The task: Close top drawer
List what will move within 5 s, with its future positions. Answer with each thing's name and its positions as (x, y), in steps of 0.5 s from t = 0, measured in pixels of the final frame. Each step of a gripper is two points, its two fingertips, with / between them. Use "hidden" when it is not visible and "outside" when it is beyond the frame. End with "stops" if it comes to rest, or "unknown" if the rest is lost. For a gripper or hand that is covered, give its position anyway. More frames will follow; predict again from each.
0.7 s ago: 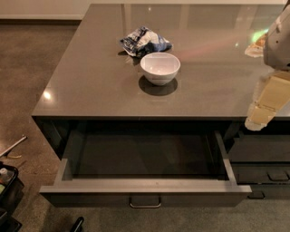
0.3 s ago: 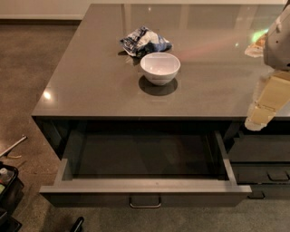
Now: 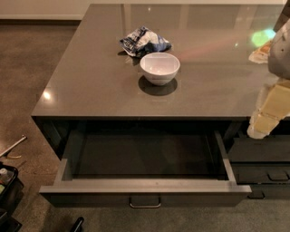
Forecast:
dark gray drawer with metal handle: (145, 168) (145, 168) (145, 168) (145, 168) (145, 168) (145, 168) (146, 165) (146, 162) (145, 157) (145, 154) (145, 151)
robot gripper with tan fingers: (254, 135)/(251, 58) (251, 184)/(259, 105) (241, 214)/(254, 142) (229, 220)/(242, 170) (227, 204)/(233, 183) (220, 194)/(223, 189) (212, 193)/(215, 189) (208, 192)/(210, 188) (203, 187)/(204, 183) (198, 180)/(200, 177) (192, 175)/(194, 172)

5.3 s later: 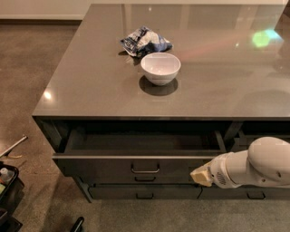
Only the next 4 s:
dark gray drawer with metal handle: (145, 151) (144, 149) (145, 147) (145, 143) stops
robot gripper with tan fingers: (191, 175)/(193, 172) (187, 166)/(189, 164) (186, 164)/(188, 161) (183, 157)/(185, 154) (185, 155)/(187, 152) (192, 159)/(194, 157) (204, 167)/(207, 164) (205, 167)/(207, 164) (198, 171)/(212, 161)

